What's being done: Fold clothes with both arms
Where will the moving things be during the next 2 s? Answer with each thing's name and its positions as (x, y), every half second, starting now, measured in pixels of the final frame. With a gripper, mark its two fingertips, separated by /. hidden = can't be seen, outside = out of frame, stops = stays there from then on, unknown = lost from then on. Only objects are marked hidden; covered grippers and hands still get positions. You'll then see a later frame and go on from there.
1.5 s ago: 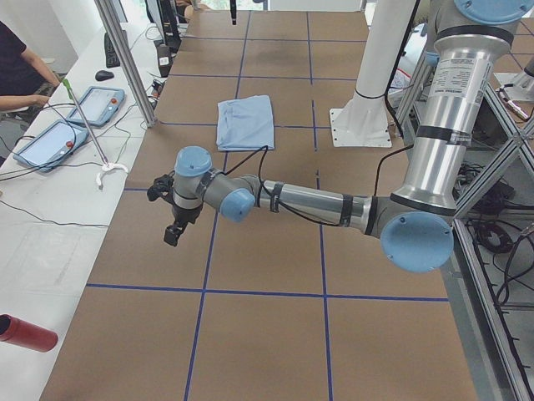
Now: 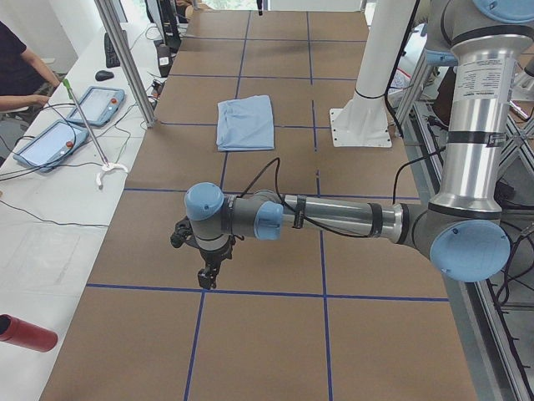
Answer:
robot's left gripper: (213, 285)/(228, 259) (220, 289)/(234, 262) stops

